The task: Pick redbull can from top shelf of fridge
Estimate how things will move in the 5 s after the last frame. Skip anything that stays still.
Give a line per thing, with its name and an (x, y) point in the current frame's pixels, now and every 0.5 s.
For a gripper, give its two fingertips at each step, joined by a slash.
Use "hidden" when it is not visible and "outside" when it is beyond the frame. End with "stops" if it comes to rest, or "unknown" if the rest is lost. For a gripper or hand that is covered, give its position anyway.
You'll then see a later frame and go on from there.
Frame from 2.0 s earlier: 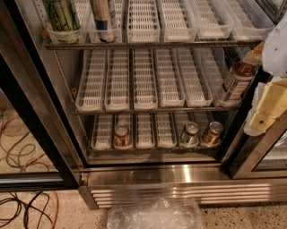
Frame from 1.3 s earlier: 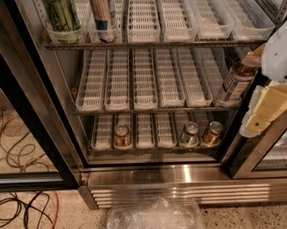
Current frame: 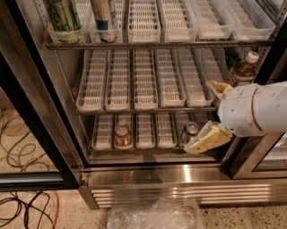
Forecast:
robot gripper: (186, 150)/(208, 83) (184, 142)/(208, 75) (179, 146)/(208, 86) (176, 148)/(214, 98) (183, 141)/(231, 104) (180, 142)/(227, 106) (175, 144)/(222, 111) (152, 145)/(199, 103) (126, 153)/(169, 95) (104, 167)/(154, 102) (81, 181)/(139, 110)

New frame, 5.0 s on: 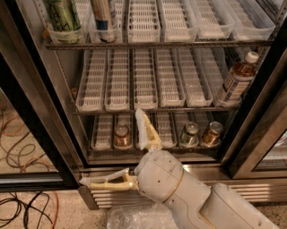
robot gripper: (81, 181)/(139, 110) (75, 184)/(137, 110) (57, 194)/(130, 111) (58, 191)/(134, 107) (67, 178)/(144, 103) (75, 159)/(153, 97) (76, 138)/(155, 88) (67, 126)/(148, 83) (62, 123)/(146, 83) (68, 99)/(154, 70) (70, 91)/(157, 66)

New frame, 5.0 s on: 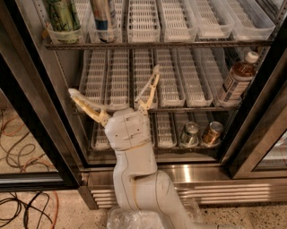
robot gripper: (70, 91)/(157, 66) (68, 99)/(160, 69) (67, 102)/(158, 71) (66, 104)/(155, 72) (57, 93)/(146, 65) (46, 83)/(138, 59) (46, 81)/(140, 59) (53, 72)/(137, 54) (60, 63)/(134, 50) (68, 56)/(129, 47) (79, 51)/(119, 46)

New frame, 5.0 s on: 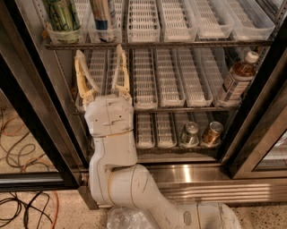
robot gripper: (79, 51)/(119, 46) (74, 54)/(127, 45) (70, 53)/(126, 41) (66, 51)/(122, 38) (64, 45)/(120, 33) (64, 35)/(120, 25) (65, 25)/(121, 17) (70, 19)/(116, 13) (74, 16)/(112, 11) (77, 1)/(122, 0) (77, 0)/(121, 0)

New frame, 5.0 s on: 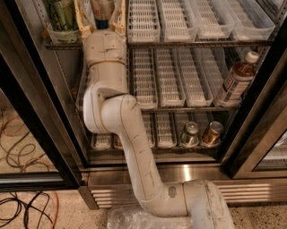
Red Bull can: (104, 18) (104, 17) (103, 16) (103, 14) (102, 10) (102, 5) (100, 0) (100, 1) (102, 2) (104, 1) (106, 0)
robot gripper: (77, 0)/(121, 0) (80, 0)/(119, 0) (83, 0)/(116, 0) (85, 0)/(114, 0) (84, 0)/(114, 0) (83, 0)/(113, 0) (81, 0)/(112, 0) (80, 0)/(111, 0) (81, 0)/(113, 0) stops

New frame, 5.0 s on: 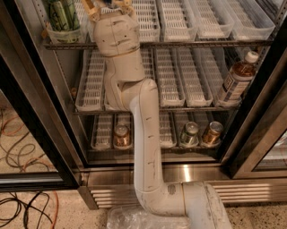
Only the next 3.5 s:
Red Bull can: (106, 0) (107, 0) (109, 2) (98, 16) (82, 38) (102, 50) (123, 62) (131, 65)
robot gripper: (82, 0)/(114, 0) (81, 0)/(114, 0) (81, 0)/(116, 0) (68, 10)/(108, 4) (53, 38)/(94, 15) (77, 54)/(113, 29) (101, 71)/(132, 43) (109, 74)/(140, 44)

